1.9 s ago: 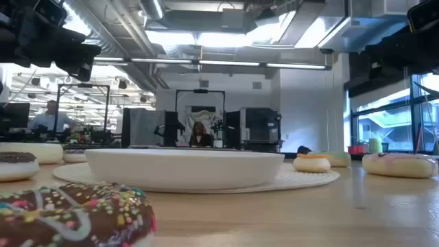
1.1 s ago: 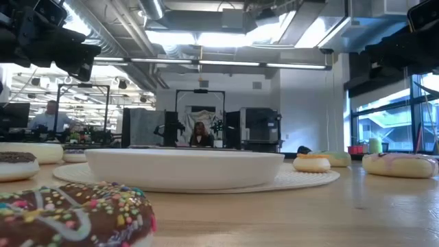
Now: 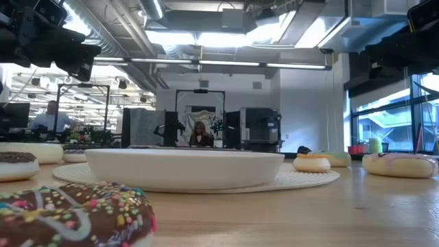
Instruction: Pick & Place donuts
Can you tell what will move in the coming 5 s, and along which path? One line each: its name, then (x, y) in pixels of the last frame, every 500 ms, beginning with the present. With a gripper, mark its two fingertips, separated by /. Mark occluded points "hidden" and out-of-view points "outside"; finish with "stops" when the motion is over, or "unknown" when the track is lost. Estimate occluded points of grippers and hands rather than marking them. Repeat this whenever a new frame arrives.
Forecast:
robot's left gripper: (99, 50)/(85, 40) (99, 50)/(85, 40) (99, 50)/(85, 40) (99, 50)/(85, 40) (104, 53)/(92, 45) (108, 34)/(97, 26) (109, 31)/(97, 21) (114, 33)/(100, 15) (131, 47)/(133, 36) (147, 97)/(155, 94) (149, 138)/(158, 138)
robot's right gripper: (379, 44)/(366, 50) (379, 44)/(366, 50) (379, 44)/(366, 50) (380, 42)/(367, 51) (380, 40)/(367, 51) (381, 38)/(367, 48) (377, 41)/(365, 53) (350, 53)/(345, 61) (344, 60)/(342, 66) stops

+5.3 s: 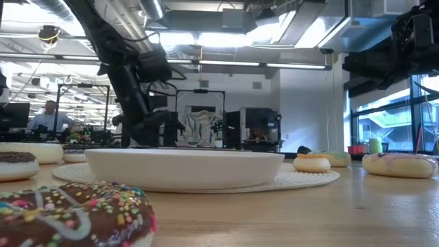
chocolate-striped donut: (143, 151) (161, 137) (177, 127) (190, 136) (197, 143) (200, 147) (201, 148) stops
robot's left gripper: (147, 148)/(156, 150) (149, 152)/(153, 152) (192, 112)/(193, 111) (200, 127)/(200, 127) (203, 146)/(203, 147) (202, 146)/(204, 146) (208, 141)/(211, 140) (213, 125)/(215, 123) (213, 58)/(215, 53) (210, 61)/(213, 56) (216, 51)/(216, 41)

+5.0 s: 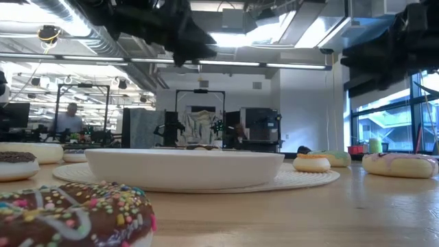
robot's left gripper: (216, 51)/(216, 41) (220, 7)/outside (218, 2)/outside (216, 12)/outside outside (119, 86)/(122, 74) (67, 113)/(77, 110) (40, 130)/(48, 133) (34, 142)/(38, 149) (32, 143)/(38, 150) (24, 145)/(28, 150)
robot's right gripper: (342, 54)/(340, 61) (342, 54)/(340, 63) (342, 51)/(340, 66) (341, 56)/(340, 68) (340, 64)/(339, 76) (341, 69)/(339, 83) stops

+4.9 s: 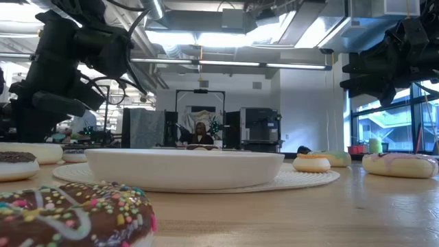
white glazed donut: (30, 153) (30, 149) (58, 127) (158, 104) (179, 124) (200, 143) (201, 143) (202, 144) (202, 151) stops
robot's left gripper: (24, 145)/(29, 150) (23, 147)/(25, 148) (54, 123)/(55, 123) (156, 105)/(156, 105) (194, 127)/(194, 127) (191, 142)/(192, 142) (193, 141)/(194, 141) (190, 141)/(195, 141) (182, 126)/(188, 125) (137, 104)/(142, 105) (71, 140)/(78, 144)

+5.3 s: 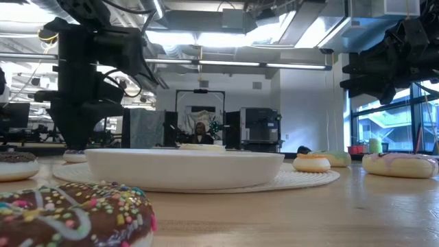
small purple donut: (79, 156) (79, 157) (78, 157) (80, 158) (80, 158) (86, 155) (85, 149) (123, 122) (168, 106) (185, 125) (202, 144)
small orange donut: (311, 163) (314, 163) (316, 163) (320, 163) (320, 163) (324, 163) stops
white plate: (185, 169) (191, 169) (197, 169) (207, 169) (207, 169) (217, 170) stops
round white placemat: (196, 176) (199, 177) (201, 177) (206, 177) (206, 177) (212, 178) stops
robot's left gripper: (73, 146)/(81, 149) (72, 150)/(80, 152) (71, 151)/(78, 153) (77, 154)/(79, 154) (78, 154)/(78, 154) (88, 148)/(88, 148) (86, 140)/(86, 140) (115, 117)/(115, 117) (172, 96)/(172, 96) (195, 119)/(195, 119) (200, 131)/(200, 131)

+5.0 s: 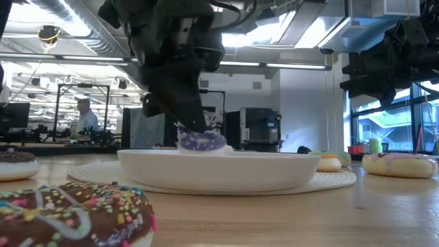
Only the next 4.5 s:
small purple donut: (202, 144) (202, 149) (199, 150) (195, 156) (191, 161) stops
small orange donut: (324, 163) (324, 163) (324, 163) (324, 163) (324, 163) (324, 162) (325, 162) (325, 162) (295, 117) (258, 109)
robot's left gripper: (200, 131)/(200, 131) (199, 137)/(199, 136) (192, 137)/(193, 134) (179, 120)/(181, 115) (193, 41)/(190, 34) (179, 49)/(178, 43) stops
robot's right gripper: (341, 72)/(339, 85) (341, 73)/(339, 86) (341, 73)/(339, 86) (341, 72)/(339, 84) (339, 36)/(334, 50) (318, 96)/(316, 102) (317, 149)/(318, 151) (320, 162)/(320, 163) (295, 127)/(295, 127) (248, 91)/(247, 93)

